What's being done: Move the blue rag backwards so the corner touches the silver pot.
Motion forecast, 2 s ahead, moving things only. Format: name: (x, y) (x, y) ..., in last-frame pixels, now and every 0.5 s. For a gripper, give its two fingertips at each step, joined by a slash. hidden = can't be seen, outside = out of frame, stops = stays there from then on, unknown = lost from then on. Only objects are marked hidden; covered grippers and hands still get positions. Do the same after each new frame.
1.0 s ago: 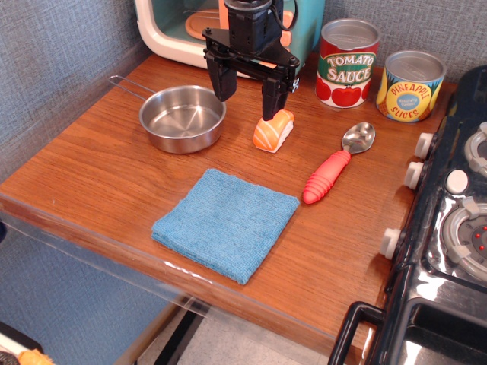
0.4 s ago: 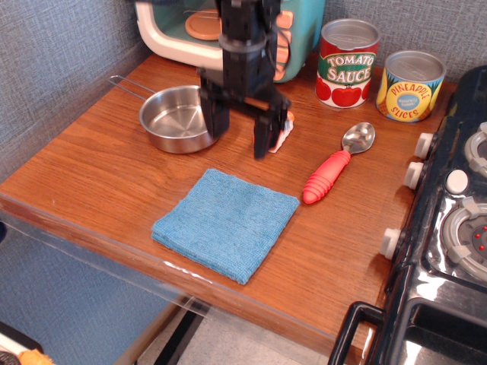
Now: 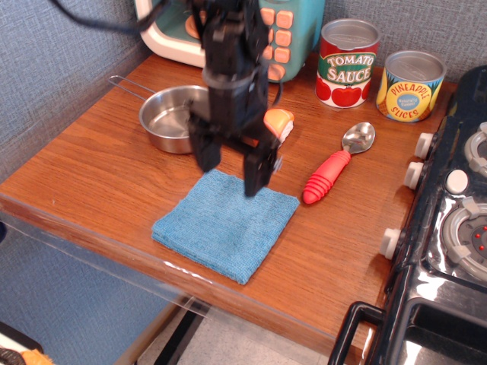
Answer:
blue rag: (226, 224) (226, 224) (213, 215) (169, 200) (137, 192)
black robot gripper: (208, 171)/(252, 195) (204, 202)/(247, 228) (192, 201)/(232, 228) (145, 176)/(180, 199) (99, 149)/(133, 168)

